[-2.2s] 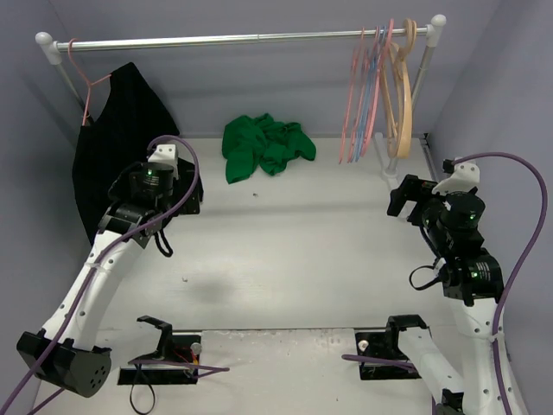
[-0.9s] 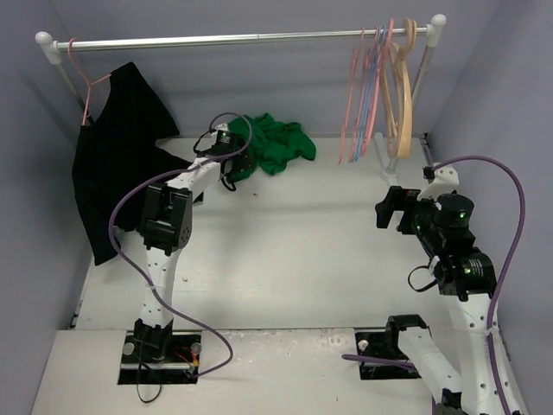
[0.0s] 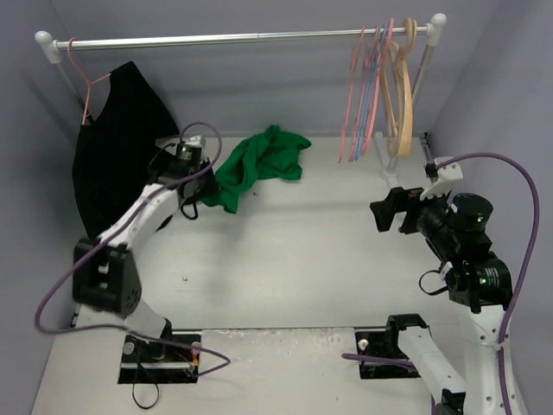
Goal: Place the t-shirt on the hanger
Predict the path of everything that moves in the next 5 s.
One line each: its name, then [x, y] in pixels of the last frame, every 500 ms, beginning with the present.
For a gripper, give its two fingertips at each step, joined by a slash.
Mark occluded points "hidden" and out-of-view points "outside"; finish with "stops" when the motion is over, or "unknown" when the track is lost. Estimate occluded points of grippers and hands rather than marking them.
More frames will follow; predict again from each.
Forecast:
green t-shirt: [257, 164] [242, 194] [236, 213] [231, 223] [226, 230] [225, 235] [226, 239] [235, 235] [252, 227] [260, 235] [260, 235]
left gripper: [211, 192]/[215, 194] [209, 212]/[221, 211] [221, 213]/[244, 209] [215, 225]/[232, 222] [206, 239]/[215, 239] [198, 239]/[211, 236] [191, 234]/[214, 225] [201, 238]/[220, 229] [242, 235]/[251, 235] [216, 265]/[232, 264] [211, 258]/[231, 246]
right gripper: [380, 230]/[405, 233] [379, 235]/[402, 235] [375, 239]/[397, 237] [345, 233]/[366, 238] [310, 226]/[331, 239] [293, 223]/[313, 239] [285, 221]/[303, 238] [284, 220]/[300, 236] [293, 215]/[308, 231] [282, 202]/[295, 220] [237, 182]/[250, 204]

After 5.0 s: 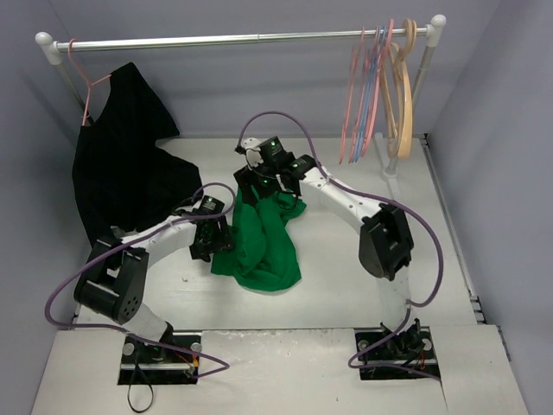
green t-shirt: [260, 235] [257, 231] [236, 204] [248, 222] [256, 233] [256, 233] [256, 233] [254, 197] [253, 209] [257, 233] [257, 233]
left gripper: [210, 259]/[232, 246] [211, 238]/[216, 237] [163, 199]/[169, 197] [173, 229]/[189, 223] [191, 247]/[213, 237] [224, 243]/[247, 234] [241, 235]/[245, 233] [193, 185]/[198, 184] [190, 225]/[200, 220] [190, 263]/[211, 254] [186, 255]/[208, 246]
right gripper: [237, 179]/[251, 204] [243, 200]/[247, 203] [248, 163]/[253, 168] [274, 192]/[281, 206] [285, 214]/[294, 235] [272, 225]/[281, 248] [281, 241]/[285, 243] [301, 187]/[305, 191] [306, 201]/[311, 211] [303, 221]/[310, 244] [302, 169]/[305, 194]

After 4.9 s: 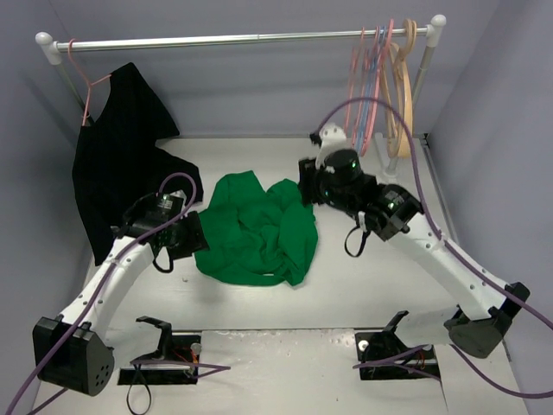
thin pink wire hanger: [352, 97] [352, 97] [352, 97] [352, 97] [351, 96] [352, 96] [351, 93] [345, 89] [306, 181] [314, 183] [315, 191]
left gripper: [187, 257]/[208, 248] [186, 246]/[207, 238] [186, 248]/[208, 240] [187, 250]/[209, 242] [187, 250]/[209, 242] [188, 251]/[211, 243] [188, 251]/[211, 243] [192, 251]/[214, 244] [216, 248]/[239, 246] [227, 264]/[245, 263] [231, 269]/[236, 269]
right gripper: [301, 179]/[305, 203] [308, 122]/[307, 148] [323, 118]/[330, 133] [338, 115]/[354, 120] [343, 118]/[355, 120] [350, 118]/[354, 120] [350, 116]/[354, 118] [351, 129]/[354, 132] [326, 207]/[329, 210] [334, 211]/[337, 215] [334, 217]/[338, 220]

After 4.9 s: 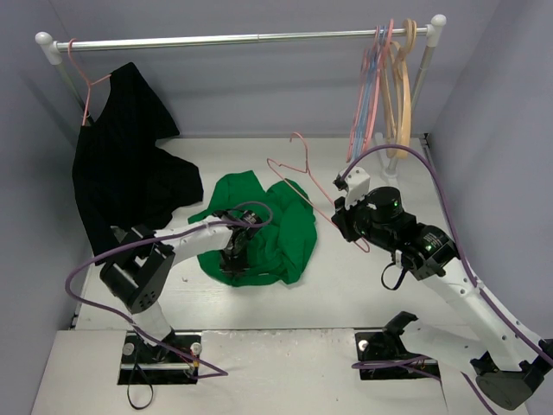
green t-shirt: [257, 231] [263, 215] [260, 217] [260, 217] [260, 217] [260, 217] [260, 217] [258, 214] stops
thin pink wire hanger: [314, 192] [319, 189] [321, 188] [319, 189] [319, 189] [318, 189] [315, 191] [302, 200] [284, 223] [279, 222] [276, 222]
left gripper: [232, 278]/[238, 278] [224, 228]/[229, 228] [213, 228]/[235, 227] [218, 235]/[237, 231] [223, 237]/[234, 235] [224, 236]/[231, 235] [223, 235]/[229, 233] [214, 225]/[219, 224] [208, 212]/[213, 211] stops
right gripper: [334, 217]/[337, 220] [337, 214]/[340, 218] [338, 214]/[341, 217] [336, 214]/[340, 217] [336, 214]/[340, 217] [335, 214]/[339, 217] [333, 216]/[337, 219] [325, 224]/[328, 228] [309, 245]/[312, 248] [303, 245]/[306, 248] [300, 244]/[304, 247]

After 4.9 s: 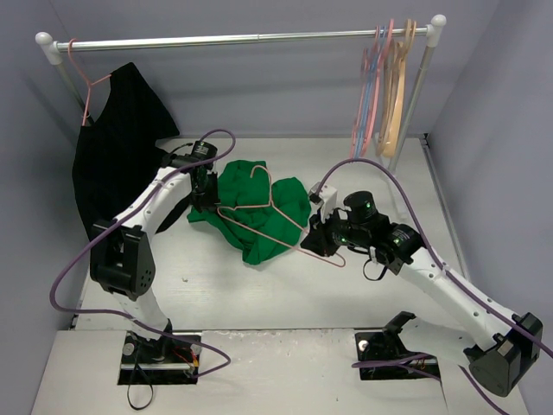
green t-shirt: [257, 210] [255, 209] [251, 202] [249, 201] [248, 199] [254, 198] [259, 196] [261, 196] [261, 196] [253, 197] [246, 194]
thin pink wire hanger: [276, 222] [272, 219] [263, 208] [261, 202] [262, 195] [267, 185] [267, 179] stops
left gripper: [207, 211]/[213, 210] [209, 202]/[214, 201] [208, 176]/[214, 175] [216, 171]/[221, 171] [226, 170]/[231, 169] [233, 169]/[238, 169] [241, 164]/[246, 163] [254, 163]/[259, 163] [248, 166]/[263, 166] [225, 173]/[244, 177] [202, 170]/[215, 160]
right gripper: [301, 244]/[304, 247] [295, 241]/[298, 244] [284, 234]/[286, 237] [278, 229]/[281, 232] [278, 223]/[281, 226] [281, 215]/[283, 218] [279, 210]/[282, 213] stops

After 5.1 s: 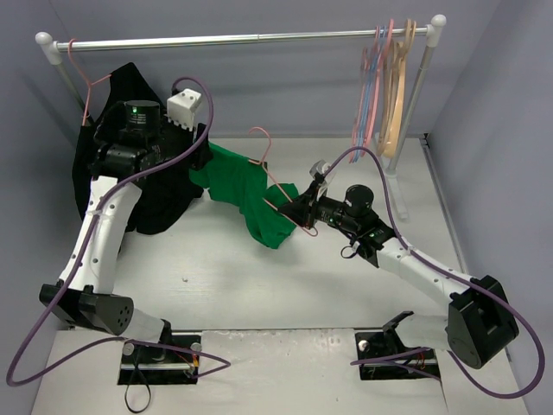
green t-shirt: [245, 193] [244, 194] [243, 195] [242, 197] [241, 198] [238, 199] [230, 206] [229, 211] [222, 214] stops
thin pink wire hanger: [264, 177] [263, 176] [259, 177] [256, 179] [252, 181] [247, 181] [242, 190] [227, 196] [222, 199] [220, 200] [220, 203]
left gripper: [198, 169]/[210, 156] [202, 169]/[222, 157] [206, 172]/[226, 158] [210, 178]/[230, 165] [220, 181]/[236, 171] [223, 182]/[234, 174] [222, 189]/[228, 186] [214, 195]/[218, 192] [210, 199]/[215, 196] [209, 201]/[213, 198] [210, 204]/[214, 201]
right gripper: [277, 207]/[280, 211] [277, 207]/[279, 210] [275, 207]/[278, 210] [272, 207]/[275, 211] [271, 209]/[273, 212] [269, 207]/[272, 211] [273, 203]/[280, 209] [284, 191]/[299, 208] [271, 214]/[269, 238] [274, 214]/[272, 234] [273, 214]/[272, 226]

